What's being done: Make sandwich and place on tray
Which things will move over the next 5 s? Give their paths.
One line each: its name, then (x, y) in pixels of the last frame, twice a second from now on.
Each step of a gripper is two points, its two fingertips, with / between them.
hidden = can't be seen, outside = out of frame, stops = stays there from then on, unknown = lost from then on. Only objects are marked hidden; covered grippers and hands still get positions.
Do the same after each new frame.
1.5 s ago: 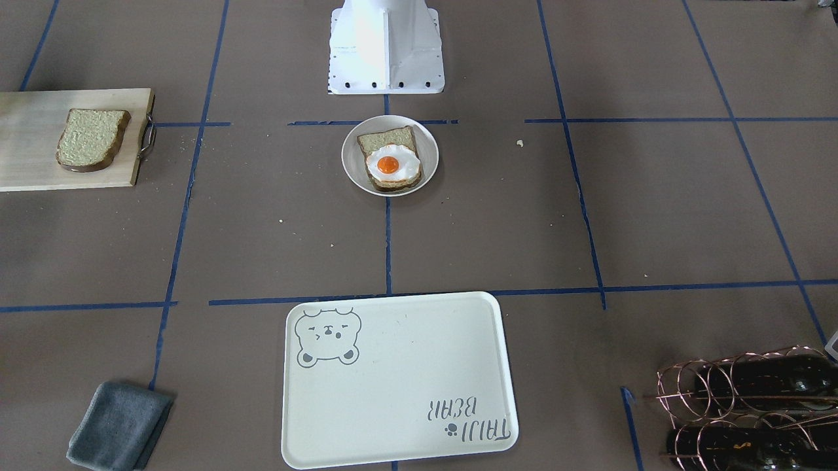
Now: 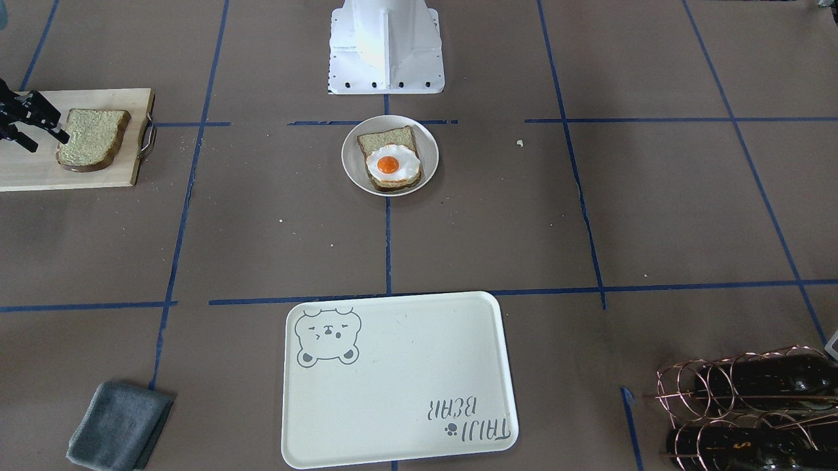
plain bread slice: (93, 139) (93, 139) (95, 138) (102, 135) (110, 133) (119, 132) (133, 137) (194, 141) (292, 146) (346, 147) (373, 146)
robot's right gripper: (67, 141)/(37, 149) (72, 148)/(47, 154) (74, 150)/(55, 155) (67, 153)/(65, 153) (74, 149)/(73, 150) (89, 145)/(88, 145) (102, 146)/(102, 147) (152, 169)/(152, 169) (254, 167)/(253, 168) (340, 153)/(339, 153) (362, 157)/(361, 158)

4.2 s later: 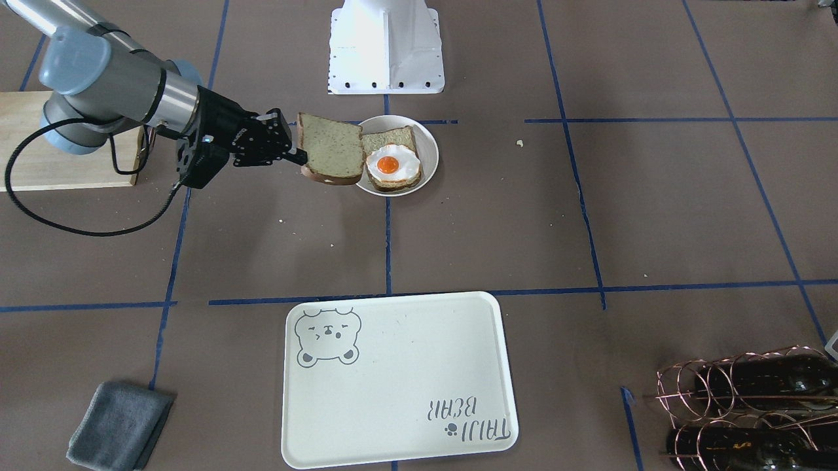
plain bread slice: (330, 148) (357, 147) (384, 145) stops
robot's left gripper: outside outside outside outside outside outside outside outside (801, 208)/(745, 177) (637, 197)/(593, 172) (512, 174)/(472, 161)
robot's right gripper: (296, 161)/(295, 161) (353, 153)/(353, 153) (366, 158)/(365, 159) (370, 159)/(370, 160) (365, 167)/(361, 170) (350, 186)/(316, 200) (272, 233)/(226, 245) (105, 243)/(50, 264) outside outside outside

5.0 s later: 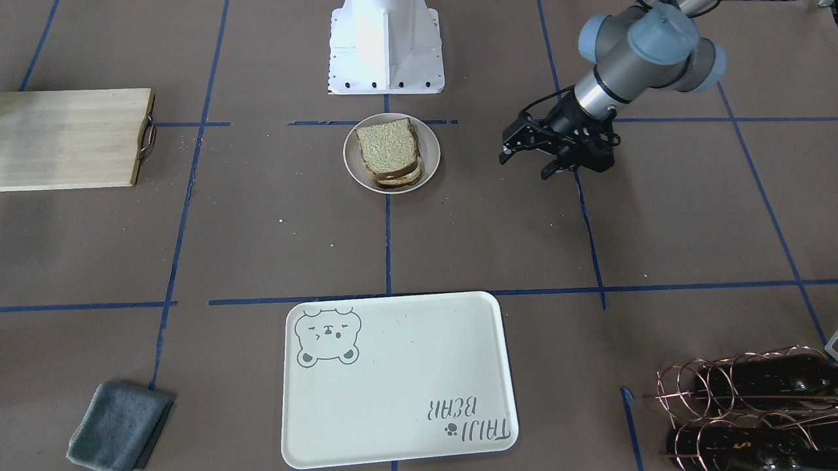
plain bread slice: (389, 148) (389, 148) (386, 148) (384, 149) (381, 150) (382, 164) (384, 185) (383, 264) (382, 343) (385, 360) (387, 369)
round white plate: (392, 153) (392, 153) (389, 153) (387, 153) (385, 154) (387, 169) (389, 192) (390, 271) (391, 350) (393, 364) (394, 371)
bread slice with egg topping: (392, 156) (392, 156) (389, 156) (387, 157) (385, 158) (387, 173) (389, 196) (390, 275) (391, 354) (392, 367) (393, 373)
fried egg: (394, 161) (394, 161) (392, 161) (391, 162) (389, 163) (392, 178) (394, 201) (395, 280) (397, 359) hidden hidden
robot's left gripper: (506, 173)/(467, 160) (453, 167)/(431, 162) (440, 166)/(421, 163) (434, 162)/(421, 159) (426, 157)/(425, 157) (424, 158)/(422, 157) (436, 196)/(434, 195) (443, 281)/(441, 280) (440, 352)/(438, 352) (447, 374)/(440, 374) (484, 378)/(433, 372)

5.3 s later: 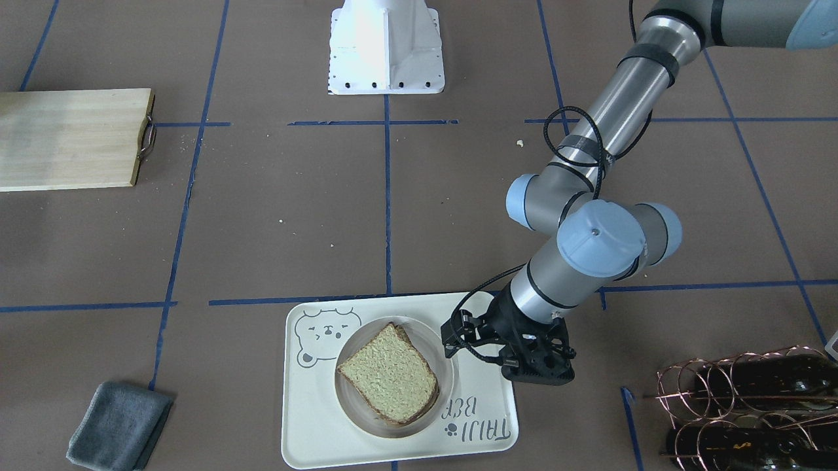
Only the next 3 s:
robot's left gripper: (517, 342)/(463, 330) (656, 277)/(591, 258) outside/(809, 220) outside outside stops

